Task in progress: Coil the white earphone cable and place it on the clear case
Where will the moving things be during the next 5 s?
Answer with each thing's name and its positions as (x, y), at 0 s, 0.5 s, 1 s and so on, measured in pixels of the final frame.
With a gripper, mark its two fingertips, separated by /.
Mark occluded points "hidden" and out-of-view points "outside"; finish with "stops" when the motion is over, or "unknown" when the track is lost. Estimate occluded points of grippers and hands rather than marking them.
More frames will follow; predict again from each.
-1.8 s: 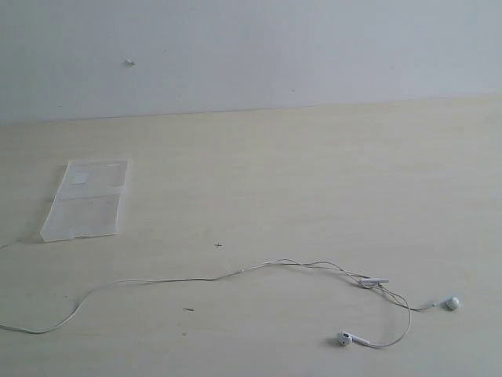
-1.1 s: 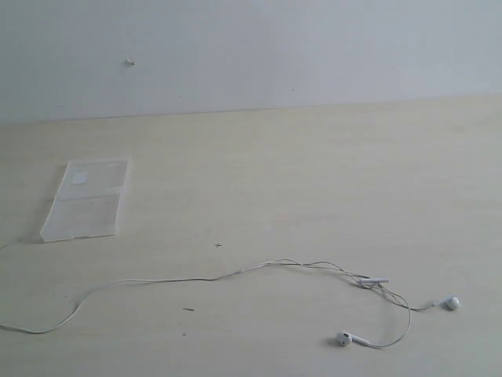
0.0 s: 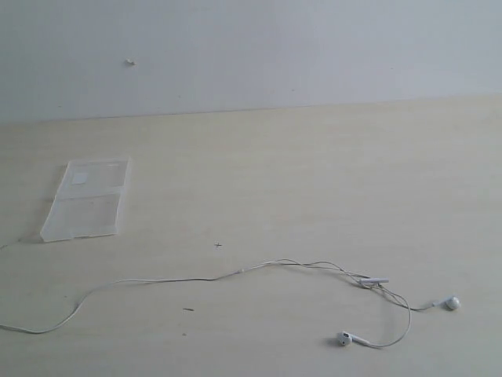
robot's right gripper: outside outside outside (356, 119)/(356, 119) (233, 198)/(246, 180) (213, 266)/(222, 238) (221, 283)/(229, 256) (152, 287)/(165, 258) (129, 284)/(143, 257) (124, 305)/(137, 277) (130, 296)/(140, 274)

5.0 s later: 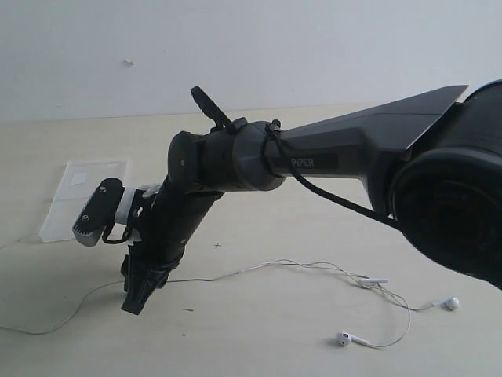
white earphone cable: (243, 289) (243, 288) (243, 279) (226, 242) (154, 188) (141, 171) (147, 170) (132, 167) (130, 163) (139, 160) (169, 154)
robot's right gripper: (130, 296)/(140, 274) (139, 282)/(140, 281) (145, 267)/(146, 266) (138, 176)/(139, 175) outside outside stops

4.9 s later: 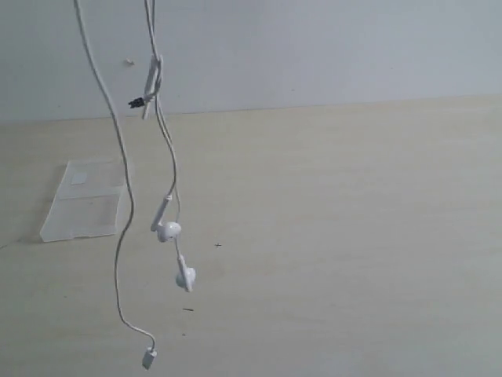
white earphone cable: (145, 157) (239, 141) (230, 134) (210, 135) (232, 129) (167, 130) (171, 124) (175, 120) (179, 116) (180, 122) (172, 121)

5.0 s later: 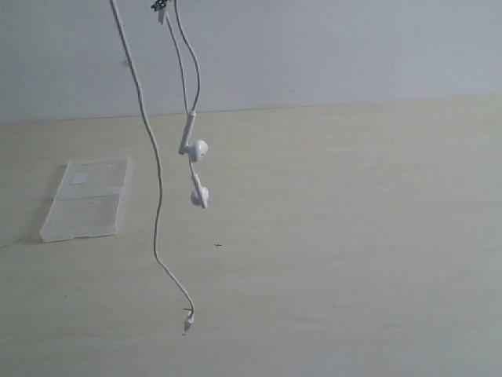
white earphone cable: (171, 122) (183, 123) (195, 151) (163, 153) (169, 168) (141, 168) (134, 184) (152, 171) (146, 156) (129, 175) (128, 165)
robot's right gripper: outside outside outside outside outside outside outside outside (291, 15)/outside (184, 21)/(247, 5) (121, 37)/(195, 14)

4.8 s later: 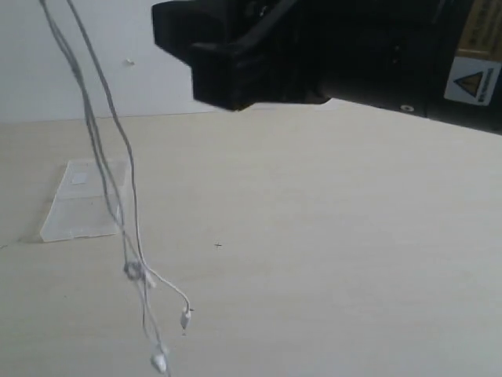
white earphone cable: (118, 188) (149, 118) (122, 168) (131, 167) (164, 132) (165, 104) (151, 89) (162, 103) (174, 117) (163, 107) (131, 145)
robot's left gripper: outside outside outside outside outside outside outside outside outside outside outside/(11, 96)
robot's right gripper: (155, 27)/(223, 12) (90, 46)/(165, 15) (72, 111)/(138, 76) (96, 97)/(99, 95) (127, 78)/(129, 77) (142, 8)/(144, 8) outside outside outside outside outside

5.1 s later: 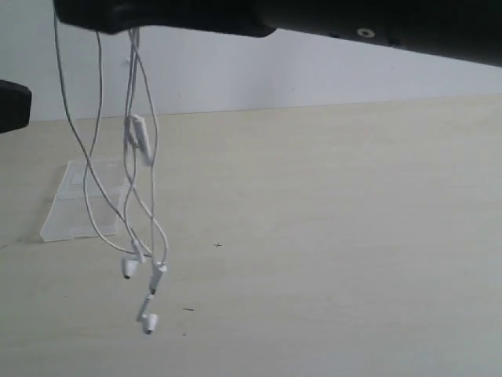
white earphone cable: (125, 157) (179, 134) (136, 148) (149, 130) (146, 113) (109, 114) (113, 115) (119, 116) (121, 115) (109, 114) (92, 114)
robot's left gripper: outside/(35, 104) outside/(51, 121) (38, 46)/(79, 114) (79, 60)/(119, 120) (107, 61)/(142, 114) (134, 71)/(162, 116) (152, 73)/(171, 101) (158, 76)/(164, 86) (160, 88)/(161, 89) (142, 73)/(143, 75) (115, 56)/(117, 58)

